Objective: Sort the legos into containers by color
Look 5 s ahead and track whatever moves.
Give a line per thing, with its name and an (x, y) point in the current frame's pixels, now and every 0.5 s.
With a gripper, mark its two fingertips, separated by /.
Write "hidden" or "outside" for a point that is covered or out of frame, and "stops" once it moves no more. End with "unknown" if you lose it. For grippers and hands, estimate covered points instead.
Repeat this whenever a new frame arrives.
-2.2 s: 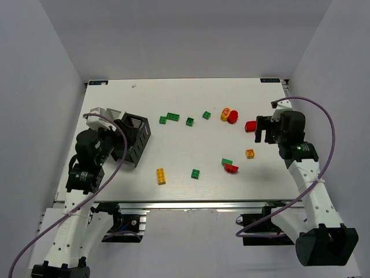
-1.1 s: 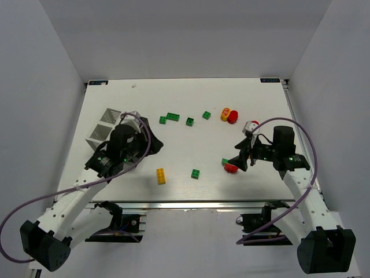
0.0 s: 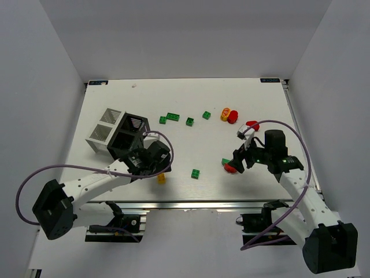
long yellow brick: (161, 176) (161, 176) (161, 176) hidden hidden hidden hidden hidden (113, 121) hidden hidden
robot's left gripper: (154, 167)/(168, 166) (153, 175)/(166, 174) (158, 174)/(164, 173) (164, 151)/(170, 151) (125, 118)/(132, 117) (107, 105)/(113, 103) (105, 107)/(112, 105) (101, 107)/(111, 104) (105, 101)/(108, 100) (124, 121)/(136, 117) (130, 132)/(140, 128)
robot's right gripper: (228, 163)/(237, 152) (229, 164)/(238, 153) (229, 165)/(238, 154) (231, 160)/(231, 159) (227, 159)/(227, 159) (225, 158)/(225, 158) (225, 158)/(225, 158) (223, 158)/(227, 153) (224, 147)/(233, 137) (228, 127)/(243, 122) (228, 120)/(237, 109)

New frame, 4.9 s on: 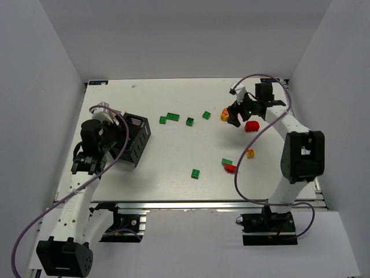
rounded yellow brick with orange pattern: (225, 114) (225, 114) (225, 114) (224, 115) (217, 124) (202, 140) (197, 144) (195, 143) (181, 136) (165, 127) (121, 111)
red oval brick: (232, 117) (232, 117) (232, 117) (232, 118) (225, 125) (211, 140) (207, 144) (203, 143) stops
robot's left gripper: (129, 131)/(140, 127) (131, 134)/(141, 130) (133, 134)/(143, 129) (140, 129)/(150, 124) (165, 131)/(175, 128) (181, 132)/(189, 129) (187, 138)/(195, 136) (190, 140)/(197, 139) (193, 140)/(196, 139) (159, 124)/(164, 121) (111, 105)/(117, 102)
robot's right gripper: (228, 122)/(238, 110) (227, 124)/(235, 113) (228, 121)/(236, 110) (228, 123)/(235, 114) (227, 130)/(231, 121) (208, 151)/(210, 137) (203, 154)/(205, 140) stops

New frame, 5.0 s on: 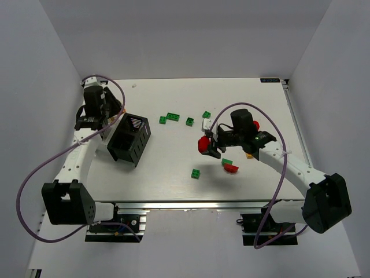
rounded yellow brick with orange pattern: (121, 111) hidden hidden (114, 119) stops
red oval brick: (203, 144) (205, 146) (206, 145) (206, 145) (197, 143) (163, 131) (136, 121) (129, 118) (129, 116) (131, 123) (133, 129)
robot's left gripper: (113, 106)/(119, 103) (99, 107)/(105, 104) (100, 107)/(106, 104) (98, 108)/(107, 103) (99, 116)/(111, 109) (98, 130)/(113, 123) (95, 143)/(110, 134) (95, 146)/(110, 136) (98, 145)/(112, 136) (101, 144)/(115, 135) (116, 141)/(126, 135)
robot's right gripper: (201, 152)/(203, 138) (203, 153)/(205, 139) (204, 152)/(206, 138) (204, 152)/(206, 138) (199, 153)/(200, 138) (159, 136)/(162, 123) (131, 126)/(136, 114) (125, 125)/(131, 113) (126, 124)/(131, 111) (126, 122)/(132, 108) (141, 127)/(144, 114)

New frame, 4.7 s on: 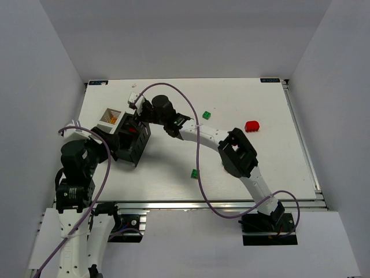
red curved brick: (252, 125) hidden (252, 125) (252, 125) (252, 125) (252, 125) (247, 125) (234, 128) (221, 131) (207, 140) (200, 140)
red rectangular brick: (251, 128) hidden (251, 128) (251, 128) (251, 128) (251, 128) (247, 128) (237, 129) (226, 131) (212, 139) (206, 140)
robot's left gripper: (103, 144)/(117, 135) (133, 137)/(134, 136) (166, 140)/(174, 138) (173, 141)/(183, 138) (171, 141)/(181, 138) (172, 143)/(182, 140) (173, 141)/(183, 138) (176, 138)/(185, 135) (187, 131)/(194, 129) (193, 137)/(200, 136) (193, 146)/(201, 145)
robot's right gripper: (127, 124)/(134, 108) (174, 112)/(175, 109) (234, 126)/(246, 121) (244, 127)/(260, 126) (245, 128)/(261, 126) (245, 129)/(260, 127) (246, 130)/(259, 128) (243, 129)/(255, 126) (224, 137)/(228, 124) (209, 149)/(209, 134) (203, 149)/(203, 133)

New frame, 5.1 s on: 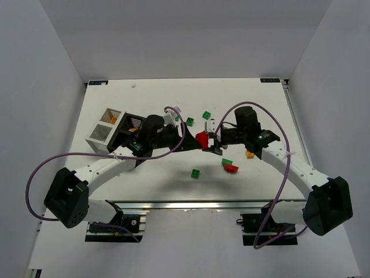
red curved brick: (199, 140) (197, 140) (196, 140) (173, 123) (131, 108) hidden hidden (133, 129) stops
red rectangular brick: (205, 140) (203, 141) (201, 142) (203, 147) (203, 149) (204, 149) (205, 150) (200, 148) (169, 134) (140, 121) (129, 117)
robot's left gripper: (193, 147)/(202, 146) (195, 145)/(201, 145) (196, 144)/(200, 144) (171, 128)/(175, 127) (127, 116)/(133, 114) (125, 118)/(131, 115) (127, 122)/(133, 119) (125, 121)/(134, 118) (111, 121)/(120, 117) (96, 141)/(106, 133) (94, 146)/(105, 139)
robot's right gripper: (202, 149)/(202, 133) (200, 150)/(200, 134) (199, 149)/(200, 133) (202, 155)/(202, 140) (202, 156)/(202, 140) (203, 157)/(203, 141) (203, 156)/(203, 141) (202, 157)/(203, 142) (176, 146)/(177, 130) (128, 123)/(135, 111) (126, 122)/(133, 111)

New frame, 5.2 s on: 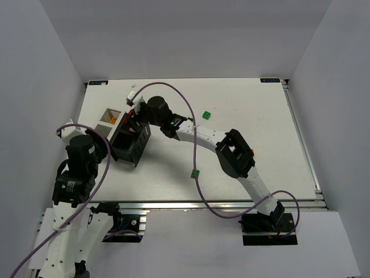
red rectangular brick: (128, 116) (129, 118) (131, 121) (132, 127) stops
robot's left gripper: (95, 146)/(105, 139) (95, 146)/(106, 138) (95, 146)/(105, 138) (99, 149)/(110, 140) (120, 145)/(123, 143) (135, 151)/(141, 147) (139, 155)/(146, 151) (138, 154)/(149, 151) (132, 151)/(143, 148) (127, 145)/(139, 141) (140, 140)/(150, 134)
robot's right gripper: (126, 122)/(133, 111) (127, 125)/(134, 113) (128, 128)/(136, 115) (130, 127)/(138, 111) (153, 118)/(156, 107) (202, 126)/(208, 112) (227, 150)/(236, 137) (235, 157)/(242, 148) (249, 153)/(261, 148) (246, 152)/(258, 148) (249, 146)/(259, 142)

